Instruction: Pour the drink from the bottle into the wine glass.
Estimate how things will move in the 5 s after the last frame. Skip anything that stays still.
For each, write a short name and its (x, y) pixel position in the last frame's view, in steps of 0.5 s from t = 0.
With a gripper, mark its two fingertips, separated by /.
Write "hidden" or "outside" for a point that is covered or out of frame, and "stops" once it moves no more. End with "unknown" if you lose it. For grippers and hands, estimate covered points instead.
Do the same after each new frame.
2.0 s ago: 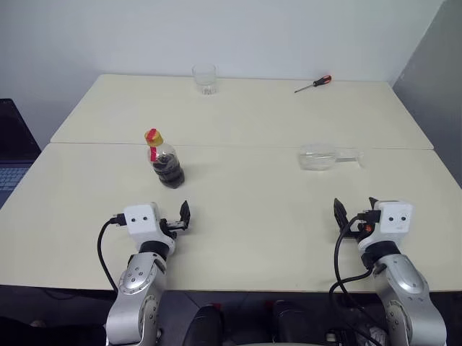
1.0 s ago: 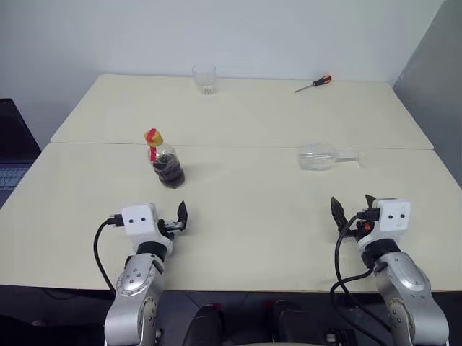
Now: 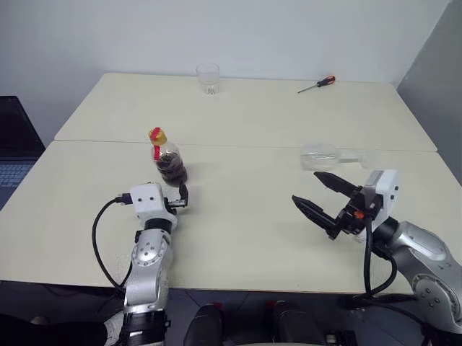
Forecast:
plastic bottle of dark drink: (169, 161) (170, 160) (173, 158) (174, 158) (185, 160) (185, 159) (184, 160) (190, 160) (201, 162) (215, 166) (223, 177)
yellow bottle cap with red tape: (157, 136) (161, 134) (165, 132) (166, 134) (178, 136) (176, 136) (176, 136) (184, 135) (193, 137) (211, 137) (220, 147)
left gripper: (149, 182)/(183, 182) (157, 161)/(190, 160) (160, 151)/(192, 150) (163, 149)/(187, 148) (174, 150)/(198, 151) (176, 150)/(202, 153) (175, 149)/(206, 151) (180, 147)/(208, 149) (194, 149)/(218, 153) (215, 157)/(234, 169) (229, 165)/(245, 179)
right gripper: (292, 196)/(313, 172) (288, 196)/(309, 173) (289, 194)/(311, 172) (289, 194)/(312, 173) (281, 176)/(304, 157) (278, 173)/(301, 155) (278, 174)/(301, 156) (276, 172)/(299, 154) (266, 162)/(288, 141) (228, 155)/(248, 131) (214, 150)/(235, 127)

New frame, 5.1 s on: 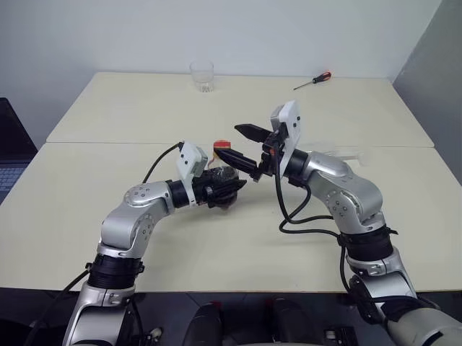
plastic bottle of dark drink: (224, 180) (224, 181) (224, 181) (227, 180) (227, 181) (229, 182) (235, 203) (235, 201) (233, 188) (232, 176) (231, 166)
yellow bottle cap with red tape: (222, 149) (222, 152) (222, 152) (225, 150) (225, 152) (225, 155) (232, 179) (231, 175) (229, 160) (229, 148) (228, 138)
left gripper: (232, 167)/(247, 181) (232, 169)/(246, 183) (232, 169)/(247, 184) (235, 168)/(249, 183) (236, 170)/(251, 185) (238, 172)/(252, 187) (248, 190)/(260, 210) (248, 187)/(262, 206) (244, 174)/(259, 190) (239, 162)/(257, 177) (236, 153)/(255, 165)
right gripper: (213, 149)/(234, 127) (213, 143)/(220, 135) (209, 146)/(220, 134) (206, 146)/(218, 132) (207, 146)/(215, 135) (208, 151)/(212, 139) (217, 188)/(211, 169) (218, 192)/(211, 151) (217, 169)/(217, 140) (212, 151)/(219, 130) (210, 135)/(218, 124)

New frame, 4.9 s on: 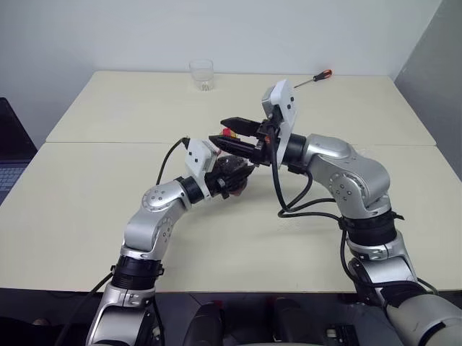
plastic bottle of dark drink: (232, 166) (233, 185) (236, 209) (230, 204) (221, 183) (225, 175) (226, 174) stops
yellow bottle cap with red tape: (229, 138) (230, 158) (232, 182) (222, 177) (213, 155) (218, 147) (220, 146) (222, 145) stops
left gripper: (236, 153)/(255, 166) (241, 171)/(259, 186) (246, 193)/(263, 211) (240, 188)/(259, 206) (228, 166)/(247, 181) (230, 158)/(249, 172) (231, 158)/(250, 171) stops
right gripper: (209, 137)/(220, 122) (214, 158)/(216, 145) (219, 188)/(214, 171) (229, 196)/(218, 162) (241, 174)/(245, 137) (237, 157)/(249, 123) (237, 149)/(254, 118) (241, 143)/(260, 114) (240, 161)/(256, 130) (202, 147)/(221, 115) (211, 144)/(230, 112)

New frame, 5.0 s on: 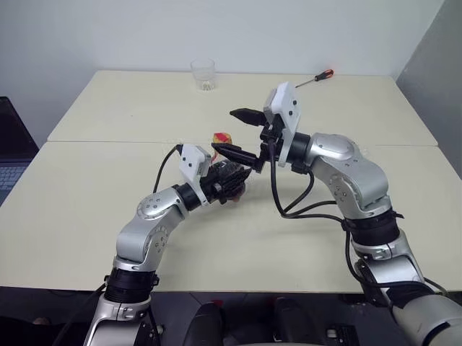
yellow bottle cap with red tape: (222, 142) (222, 141) (222, 143) (223, 145) (223, 147) (222, 148) (222, 149) (222, 149) (222, 149) (222, 149) (218, 111)
left gripper: (233, 156)/(252, 169) (233, 156)/(252, 169) (233, 158)/(252, 171) (234, 160)/(253, 173) (234, 161)/(253, 174) (234, 161)/(253, 174) (235, 162)/(253, 175) (235, 162)/(253, 175) (235, 162)/(253, 175) (235, 162)/(253, 175) (234, 167)/(252, 180)
right gripper: (211, 144)/(230, 112) (243, 146)/(262, 118) (238, 158)/(254, 130) (228, 156)/(241, 132) (220, 151)/(229, 133) (213, 147)/(219, 134) (214, 149)/(219, 135) (214, 151)/(219, 136) (214, 152)/(219, 137) (214, 151)/(219, 138) (210, 116)/(216, 103)

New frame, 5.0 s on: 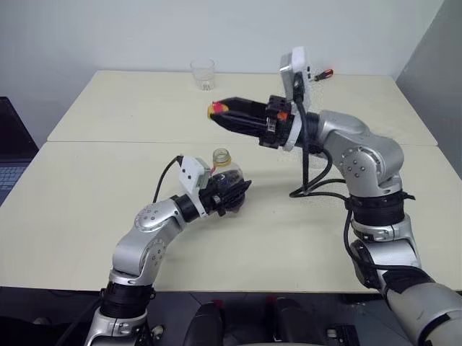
plastic bottle of dark drink: (227, 180) (220, 180) (220, 184) (221, 187) (215, 187) (187, 174) (141, 143) (148, 151) (153, 152) (153, 154) (157, 153)
yellow bottle cap with red tape: (218, 111) (263, 138) (288, 160) (313, 181) (328, 195) (328, 195) hidden hidden hidden hidden (331, 196)
left gripper: (234, 167)/(252, 180) (227, 167)/(245, 181) (228, 170)/(245, 184) (228, 173)/(246, 187) (222, 172)/(240, 186) (186, 162)/(208, 170) (133, 135)/(158, 135) (139, 141)/(163, 141) (142, 142)/(173, 143) (135, 161)/(170, 166) (176, 185)/(205, 190)
right gripper: (210, 116)/(216, 103) (255, 142)/(261, 130) (280, 161)/(288, 153) (305, 180)/(316, 175) (313, 188)/(333, 183) (289, 182)/(312, 160) (252, 180)/(272, 151) (248, 180)/(266, 151) (248, 180)/(267, 150) (258, 184)/(276, 156) (286, 185)/(305, 158)

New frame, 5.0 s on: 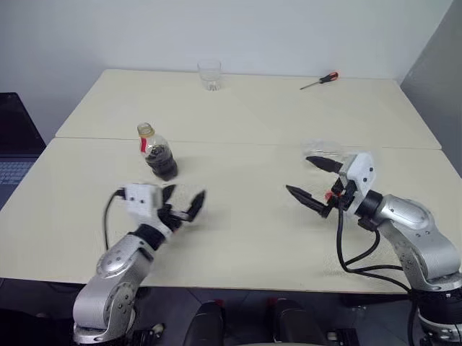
clear wine glass: (334, 154) (331, 154) (328, 154) (331, 154) (331, 153) (332, 150) (301, 130) (251, 113) (244, 130) (241, 137) (245, 139)
left gripper: (176, 185)/(205, 190) (220, 181)/(243, 200) (226, 172)/(250, 190) (224, 169)/(249, 186) (223, 170)/(247, 186) (221, 168)/(246, 183) (213, 176)/(239, 189) (196, 192)/(223, 201) (180, 197)/(208, 202) (174, 196)/(205, 200) (177, 193)/(207, 197)
right gripper: (286, 185)/(305, 158) (344, 159)/(368, 133) (354, 164)/(370, 139) (344, 159)/(359, 132) (342, 156)/(353, 134) (344, 151)/(349, 140) (310, 140)/(315, 135) (253, 132)/(260, 128) (241, 147)/(249, 145) (233, 156)/(246, 152) (230, 164)/(251, 153)

